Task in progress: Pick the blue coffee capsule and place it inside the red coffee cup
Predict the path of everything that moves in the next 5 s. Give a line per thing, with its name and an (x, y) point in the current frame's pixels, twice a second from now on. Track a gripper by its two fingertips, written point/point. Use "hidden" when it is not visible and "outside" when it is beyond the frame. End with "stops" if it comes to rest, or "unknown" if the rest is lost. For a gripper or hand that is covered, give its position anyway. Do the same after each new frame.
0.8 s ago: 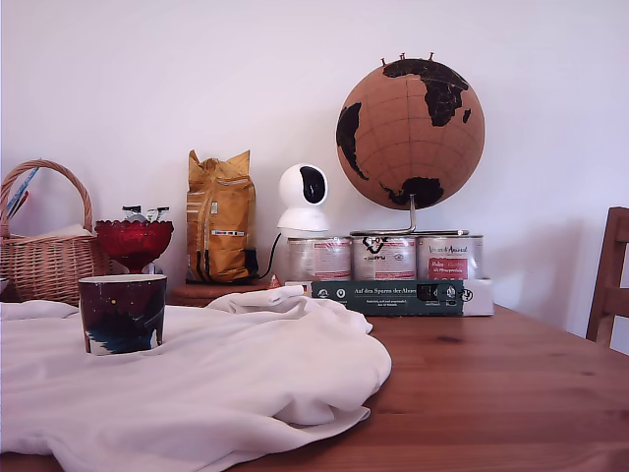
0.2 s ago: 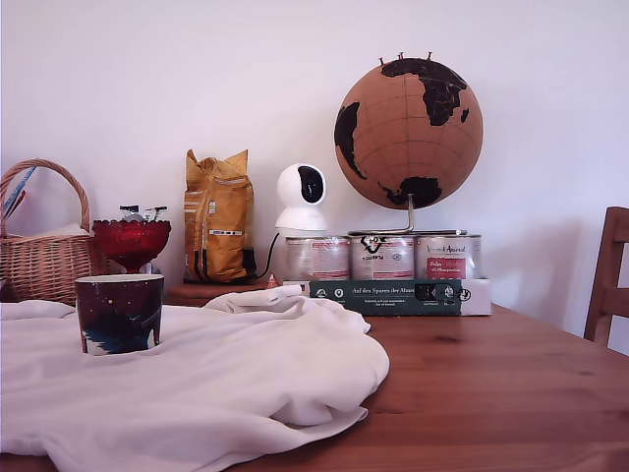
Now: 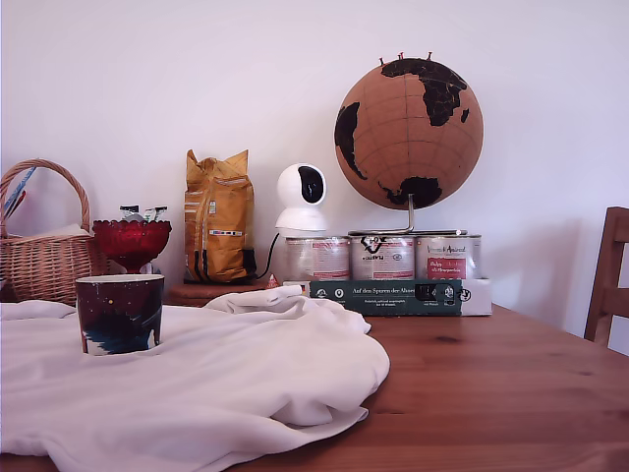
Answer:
blue coffee capsule: hidden hidden hidden hidden hidden hidden hidden (26, 259) (106, 229) (116, 240) hidden
gripper: outside outside outside outside outside outside outside (16, 272)/(44, 262) (100, 238)/(124, 227) (111, 246)/(130, 238) (96, 254)/(139, 236)

